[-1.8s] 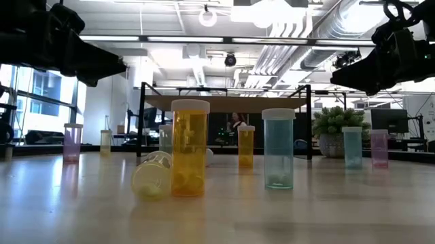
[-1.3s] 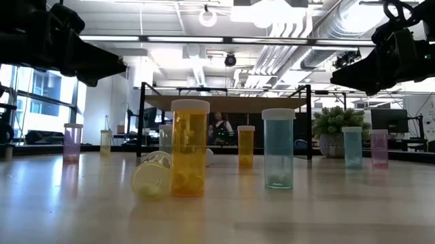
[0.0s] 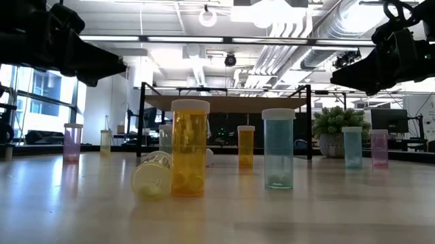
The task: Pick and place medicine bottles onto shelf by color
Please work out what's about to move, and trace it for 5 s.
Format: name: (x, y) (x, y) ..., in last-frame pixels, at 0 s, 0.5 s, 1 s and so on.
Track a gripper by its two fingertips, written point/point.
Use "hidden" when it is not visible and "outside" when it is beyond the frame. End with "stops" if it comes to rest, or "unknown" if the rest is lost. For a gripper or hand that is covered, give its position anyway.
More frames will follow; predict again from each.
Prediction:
robot's left gripper: (126, 69)/(119, 61) (126, 69)/(119, 60) (126, 68)/(119, 60) (127, 70)/(122, 61) (126, 59)/(121, 50) (108, 69)/(100, 57) (90, 102)/(81, 95) (85, 120)/(77, 117) (83, 128)/(75, 128) (80, 136)/(72, 138) (80, 136)/(76, 137)

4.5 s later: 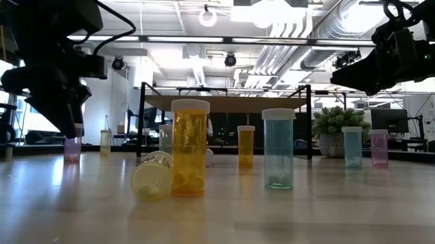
purple pill bottle: (73, 143) (75, 143) (80, 135) (112, 97) (143, 59) (169, 37) (173, 73) (175, 91) stops
robot's left gripper: (80, 136)/(72, 138) (80, 136)/(76, 137) (87, 129)/(83, 129) (139, 71)/(139, 68) (149, 30)/(153, 28) (171, 35)/(175, 34) (172, 73)/(175, 72) (175, 87)/(178, 86) (175, 87)/(178, 87) (175, 92)/(178, 91) (174, 92)/(178, 91)

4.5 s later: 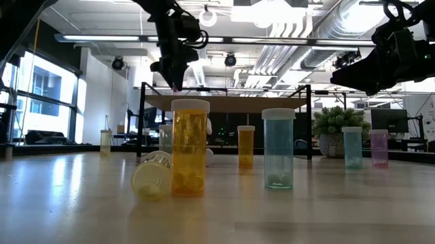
robot's left gripper: (175, 92)/(178, 91) (174, 92)/(178, 91) (173, 91)/(179, 91) (179, 75)/(185, 74) (187, 60)/(191, 57) (190, 62)/(192, 57) (178, 59)/(178, 51) (163, 65)/(163, 55) (166, 65)/(167, 56) (166, 71)/(168, 64) (166, 72)/(168, 65)
robot's right gripper: (331, 78)/(329, 83) (331, 77)/(329, 82) (331, 77)/(329, 82) (331, 78)/(329, 82) (331, 78)/(329, 82) (331, 77)/(329, 82) (330, 68)/(328, 75) (330, 51)/(328, 61) (332, 24)/(328, 39) (316, 20)/(311, 36) (284, 37)/(280, 49)

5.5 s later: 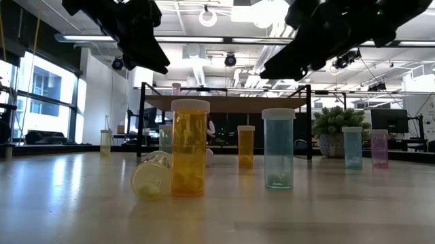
orange pill bottle: (245, 147) (245, 147) (245, 147) (245, 147) (245, 145) (242, 102) (254, 92) (266, 81) (276, 75) (274, 83) (272, 91)
robot's right gripper: (263, 70)/(259, 79) (243, 96)/(239, 102) (237, 125)/(234, 128) (241, 131)/(238, 134) (241, 131)/(239, 132) (239, 82)/(238, 86) (251, 50)/(252, 54) (267, 55)/(270, 57) (271, 71)/(275, 73) (267, 87)/(270, 88) (266, 88)/(270, 90)

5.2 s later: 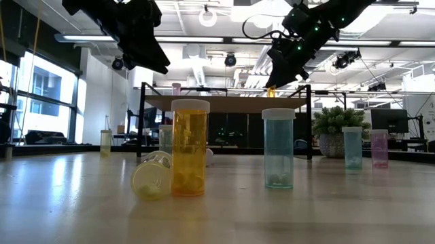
pale yellow pill bottle: (166, 144) (166, 144) (166, 144) (166, 144) (166, 144) (166, 144) (166, 144) (166, 144) (166, 144) (177, 121) (199, 82)
robot's left gripper: (167, 72)/(169, 65) (167, 72)/(169, 65) (163, 74)/(165, 67) (154, 73)/(152, 64) (159, 93)/(157, 86) (163, 120)/(161, 116) (169, 134)/(167, 131) (169, 136)/(167, 134) (169, 135)/(167, 134) (181, 116)/(179, 114) (201, 74)/(201, 72)
robot's right gripper: (266, 88)/(270, 90) (264, 86)/(269, 88) (262, 71)/(267, 73) (260, 58)/(264, 61) (263, 44)/(267, 48) (268, 39)/(271, 43) stops

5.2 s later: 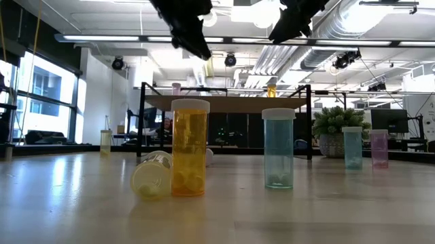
pale yellow pill bottle: (208, 66) (199, 56) (200, 73) (202, 86) (203, 91) stops
robot's left gripper: (206, 59)/(208, 57) (195, 49)/(199, 47) (200, 69)/(203, 67) (200, 86)/(204, 85) (202, 88)/(206, 87) (201, 89)/(205, 87) (202, 88)/(206, 87) (205, 86)/(210, 84) (207, 72)/(212, 70) (204, 70)/(208, 67) (209, 60)/(211, 56)
robot's right gripper: (269, 41)/(273, 45) (269, 41)/(273, 45) (269, 41)/(273, 45) (271, 43)/(275, 47) (271, 43)/(275, 47) (271, 43)/(275, 47) (271, 44)/(275, 48) (271, 43)/(275, 48) (272, 44)/(276, 48) (273, 50)/(276, 55) (280, 65)/(281, 71)

